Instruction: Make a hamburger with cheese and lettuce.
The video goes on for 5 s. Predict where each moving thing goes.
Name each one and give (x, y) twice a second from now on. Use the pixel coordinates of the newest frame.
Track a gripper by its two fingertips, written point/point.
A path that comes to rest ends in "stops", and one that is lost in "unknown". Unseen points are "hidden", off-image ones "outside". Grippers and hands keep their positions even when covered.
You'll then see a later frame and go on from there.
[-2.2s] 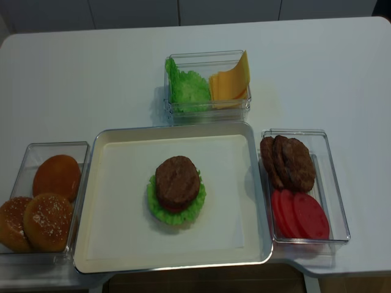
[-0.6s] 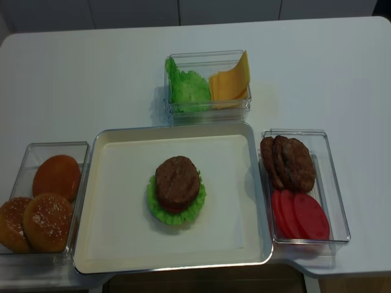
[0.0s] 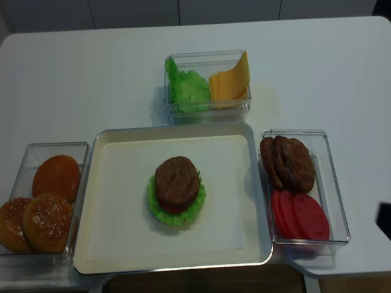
yellow cheese slice: (236, 82) (236, 82) (236, 82) (236, 82) (236, 82) (236, 82) (238, 79) (242, 72) (249, 56) (250, 56) (224, 101)
black robot gripper: (376, 222)/(380, 204) (312, 119)/(315, 105) (280, 48)/(283, 35) (240, 50)/(243, 37) (238, 56)/(249, 50) (241, 60)/(247, 56) (243, 58)/(247, 55) (245, 48)/(249, 46) (249, 30)/(253, 27) (248, 27)/(252, 23) (218, 72)/(222, 67)

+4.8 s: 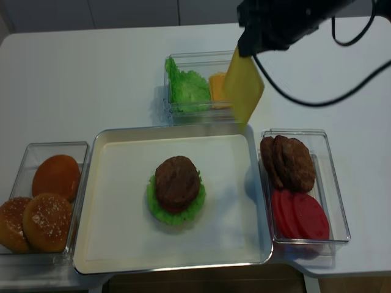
yellow cheese slice: (243, 86) (195, 124) (169, 158) (159, 182) (165, 187) (173, 182) (175, 181) stops
black robot gripper: (239, 56)/(243, 51) (187, 96)/(191, 91) (157, 131)/(160, 127) (148, 158)/(151, 154) (155, 163)/(160, 160) (169, 155)/(174, 153) (175, 155)/(180, 153) (177, 160)/(182, 158) (178, 165)/(183, 163) (182, 163)/(187, 161) (184, 160)/(189, 158)

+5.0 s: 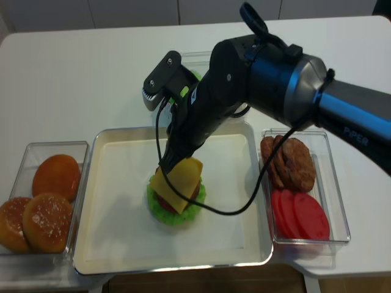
black robot gripper: (184, 159)/(189, 157) (183, 163)/(188, 161) (179, 166)/(189, 162) (175, 170)/(190, 164) (176, 167)/(195, 163) (227, 137)/(241, 135) (295, 119)/(316, 115) (339, 151)/(359, 147) outside outside outside

